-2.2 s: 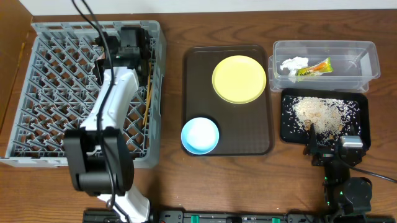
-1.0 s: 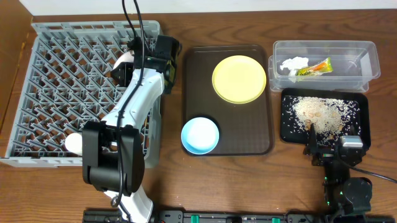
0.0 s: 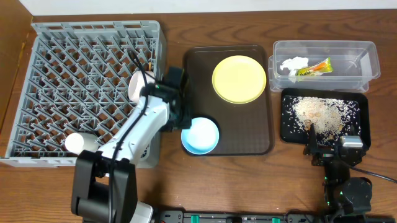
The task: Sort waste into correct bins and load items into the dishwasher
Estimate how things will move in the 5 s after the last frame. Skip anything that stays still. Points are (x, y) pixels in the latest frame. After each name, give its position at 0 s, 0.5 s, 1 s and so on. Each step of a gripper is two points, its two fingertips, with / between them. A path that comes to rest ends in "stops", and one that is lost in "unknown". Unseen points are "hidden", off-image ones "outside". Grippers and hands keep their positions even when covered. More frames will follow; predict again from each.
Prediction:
light blue bowl: (200, 136) (221, 136) (180, 125) (139, 114) (101, 107) (106, 111) (109, 113) (107, 113) (110, 115) (108, 115) (112, 111)
left gripper: (189, 126)/(181, 128) (213, 131)/(203, 136) (171, 124)/(168, 128) (129, 117)/(132, 121) (90, 110)/(98, 115) (95, 112)/(102, 117) (98, 112)/(105, 117) (97, 111)/(104, 117) (99, 113)/(107, 120) (98, 111)/(105, 117) (102, 110)/(110, 116)

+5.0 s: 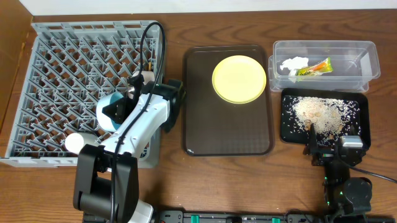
light blue bowl: (112, 111) (121, 120) (131, 129) stops
yellow plate: (239, 79) (239, 79) (239, 79) (239, 79) (239, 79) (241, 80) (243, 80) (212, 75) (131, 63) (89, 69) (96, 78)
left gripper: (102, 110)/(110, 116) (115, 115)/(122, 124) (128, 121)/(134, 131) (212, 88)/(213, 105) (226, 77)/(226, 89) (224, 80)/(224, 89) (222, 84)/(221, 89) (190, 84)/(187, 88) (110, 80)/(107, 85) (82, 84)/(77, 89) (97, 87)/(91, 92)

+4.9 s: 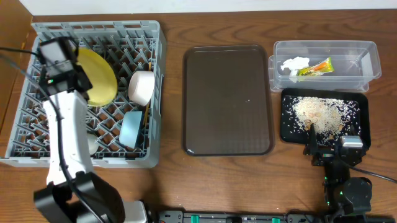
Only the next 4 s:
yellow plate: (94, 77) (106, 81) stops
left gripper: (91, 87)/(86, 92) (118, 89)/(111, 92) (160, 92)/(158, 109) (191, 105)/(191, 127) (176, 115)/(194, 128) (141, 112)/(185, 116) (144, 121)/(180, 127) (145, 125)/(177, 131) (145, 125)/(177, 131)

